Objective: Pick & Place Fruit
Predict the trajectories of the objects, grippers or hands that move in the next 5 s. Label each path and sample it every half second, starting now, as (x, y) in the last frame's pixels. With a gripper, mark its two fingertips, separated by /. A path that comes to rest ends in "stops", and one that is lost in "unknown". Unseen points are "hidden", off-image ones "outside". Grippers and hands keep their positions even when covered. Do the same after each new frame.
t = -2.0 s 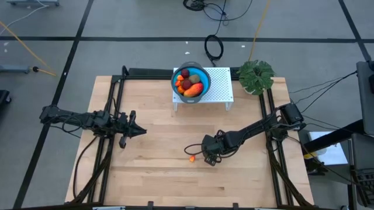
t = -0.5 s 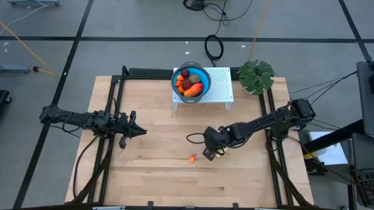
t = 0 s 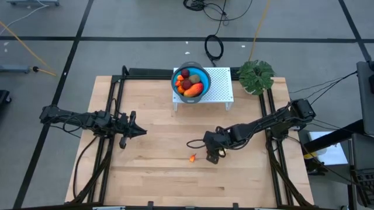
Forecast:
small orange pepper: hidden hidden hidden hidden (200, 145) (188, 129) (185, 111) (186, 98) (187, 94) (189, 88) (196, 76)
robot's right gripper: (207, 152)/(210, 144) (206, 155)/(208, 145) (207, 155)/(209, 146) (208, 152)/(210, 147) (198, 148)/(199, 145) (186, 132)/(187, 130) (183, 112)/(183, 112) (184, 98)/(184, 99) (184, 97)/(184, 94) (187, 89)/(188, 85) (194, 79)/(196, 75)

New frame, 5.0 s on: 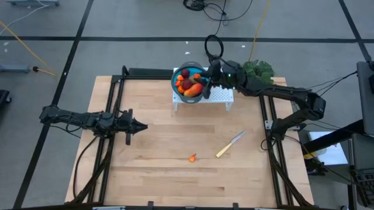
small orange pepper: (196, 76) (197, 79) (198, 82) (199, 83) (199, 83) (200, 89) stops
robot's left gripper: (148, 127)/(148, 128) (148, 125)/(148, 126) (148, 124)/(148, 125) (148, 124)/(148, 124) (148, 124)/(148, 124) (148, 124)/(148, 124) (148, 124)/(148, 124) (148, 123)/(148, 124) (149, 119)/(149, 119) (160, 124)/(160, 125) (177, 140)/(177, 141)
robot's right gripper: (194, 79)/(196, 75) (197, 80)/(198, 76) (195, 85)/(197, 82) (196, 85)/(198, 82) (197, 86)/(199, 82) (198, 86)/(199, 81) (202, 90)/(202, 89) (213, 106)/(213, 106) (232, 110)/(232, 110) (245, 111)/(245, 111) (253, 113)/(253, 113)

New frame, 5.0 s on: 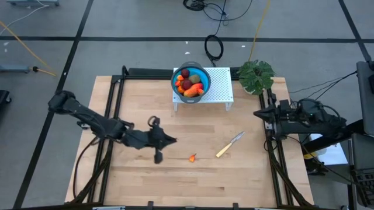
small orange pepper with stem: (192, 158) hidden hidden hidden hidden hidden hidden hidden hidden hidden (212, 154)
robot's left gripper: (177, 140)/(177, 141) (194, 156)/(194, 157) (197, 165)/(198, 165) (199, 156)/(200, 158) (193, 150)/(199, 156) (191, 154)/(199, 162) (189, 152)/(197, 160) (188, 154)/(195, 161) (189, 155)/(193, 158) (195, 154)/(197, 156) (217, 150)/(217, 154)
robot's right gripper: (253, 113)/(253, 113) (256, 116)/(256, 116) (255, 118)/(255, 118) (247, 121)/(247, 121) (242, 123)/(242, 123) stops

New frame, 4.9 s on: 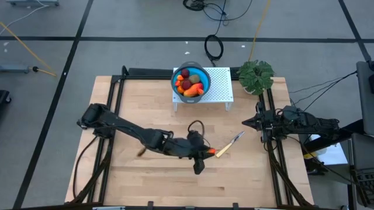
small orange pepper with stem: (211, 151) (214, 163) (200, 178) (207, 154) (210, 138) (212, 124) (206, 102) (200, 81) (198, 80) (196, 83) (196, 86)
robot's left gripper: (213, 151)/(214, 154) (219, 162)/(217, 168) (203, 178)/(200, 184) (211, 150)/(209, 155) (215, 140)/(213, 145) (214, 123)/(216, 125) (212, 94)/(214, 97) (203, 78)/(205, 81) (198, 75)/(200, 78) (196, 82)/(197, 85) (194, 84)/(195, 87)

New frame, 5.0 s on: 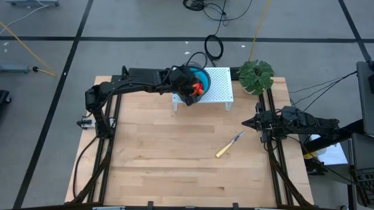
small orange pepper with stem: (196, 86) (195, 89) (194, 91) (194, 93) stops
robot's left gripper: (194, 84)/(195, 87) (192, 86)/(193, 90) (188, 81)/(192, 88) (192, 99)/(193, 102) (194, 118)/(194, 118) (198, 127)/(198, 128) (192, 130)/(192, 130) (168, 128)/(168, 129) (152, 127)/(152, 127) (147, 130)/(147, 130) (147, 130)/(147, 130)
robot's right gripper: (242, 124)/(242, 124) (242, 124)/(242, 124) (243, 122)/(243, 122) (243, 123)/(243, 123) (244, 126)/(244, 126) (245, 128)/(245, 128) (239, 130)/(239, 130) (227, 128)/(227, 128) (222, 125)/(222, 125) (218, 130)/(218, 130) (222, 135)/(222, 135)

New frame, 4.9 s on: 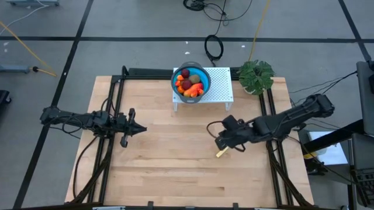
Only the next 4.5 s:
robot's right gripper: (219, 134)/(219, 134) (231, 143)/(231, 143) (231, 144)/(231, 144) (227, 146)/(227, 146) (225, 145)/(230, 147) (226, 144)/(233, 147) (224, 146)/(230, 149) (223, 148)/(228, 151) (225, 148)/(229, 150) (227, 149)/(230, 151)

